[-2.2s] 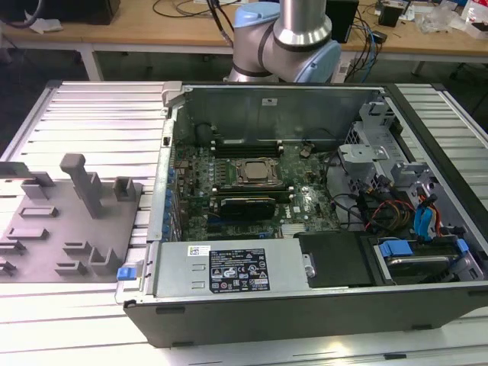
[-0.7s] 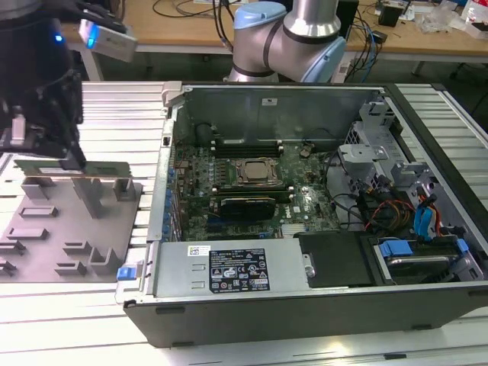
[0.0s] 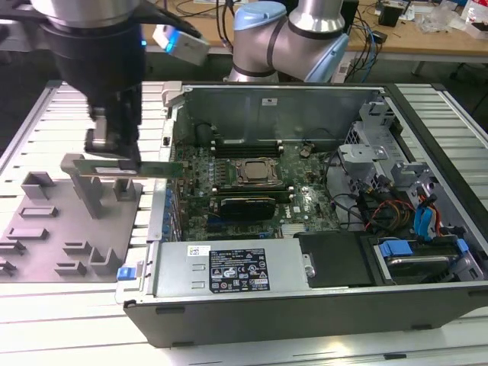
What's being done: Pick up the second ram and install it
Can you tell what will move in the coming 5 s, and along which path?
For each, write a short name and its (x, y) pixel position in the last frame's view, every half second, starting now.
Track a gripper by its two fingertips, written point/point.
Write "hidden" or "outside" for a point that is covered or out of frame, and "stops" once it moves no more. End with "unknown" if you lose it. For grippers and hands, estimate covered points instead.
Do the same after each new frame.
green RAM stick: (129, 169) (158, 168) (186, 167) (210, 164) (233, 158) (254, 150) (267, 147) (270, 145) (271, 147) (269, 155) (268, 156)
robot gripper: (129, 168)/(130, 164) (158, 167)/(159, 163) (187, 167)/(188, 163) (213, 164)/(213, 160) (236, 158)/(237, 154) (257, 150)/(258, 146) (271, 147)/(272, 143) (274, 144)/(274, 140) (273, 146)/(274, 142) (271, 155)/(272, 151) (270, 156)/(271, 152)

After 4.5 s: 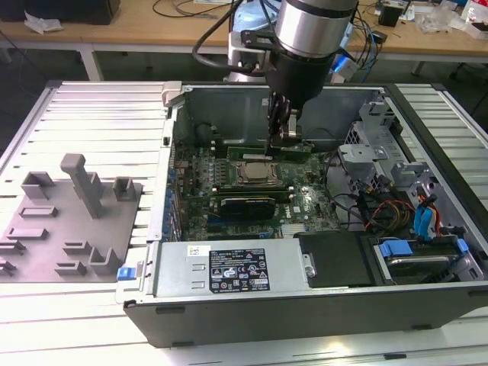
green RAM stick: (269, 155) (268, 156) (268, 157) (268, 157) (266, 159) (264, 163) (261, 170) (258, 177) (257, 181) (256, 183) (255, 185)
robot gripper: (271, 155)/(272, 151) (270, 156)/(271, 152) (270, 157)/(271, 153) (270, 157)/(271, 153) (268, 159)/(269, 156) (266, 163)/(267, 159) (264, 169)/(264, 166) (261, 176)/(262, 172) (259, 180)/(259, 176) (257, 182)/(258, 179) (257, 184)/(258, 180)

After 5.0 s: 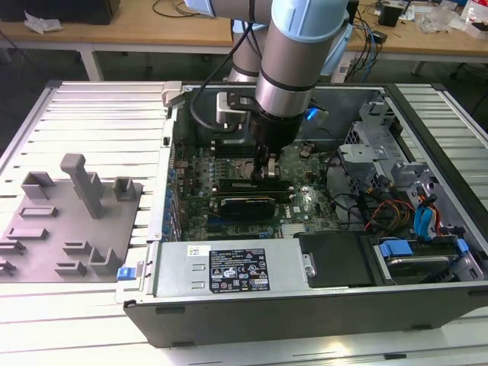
robot gripper: (257, 184)/(258, 180) (257, 184)/(258, 180) (257, 184)/(258, 181) (257, 185)/(258, 181) (257, 186)/(258, 182) (257, 187)/(258, 183) (257, 188)/(258, 182) (259, 185)/(260, 179) (262, 181)/(263, 175) (265, 176)/(266, 171) (268, 171)/(269, 167)

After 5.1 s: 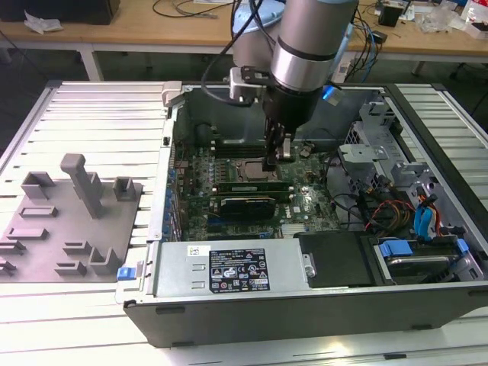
robot gripper: (268, 170)/(269, 166) (274, 175)/(275, 172) (280, 181)/(281, 178) (276, 183)/(277, 180) (265, 182)/(266, 179) (254, 181)/(255, 178) (248, 182)/(249, 179) (242, 183)/(243, 180) (236, 183)/(237, 180) (236, 181)/(236, 178) (245, 179)/(246, 176)

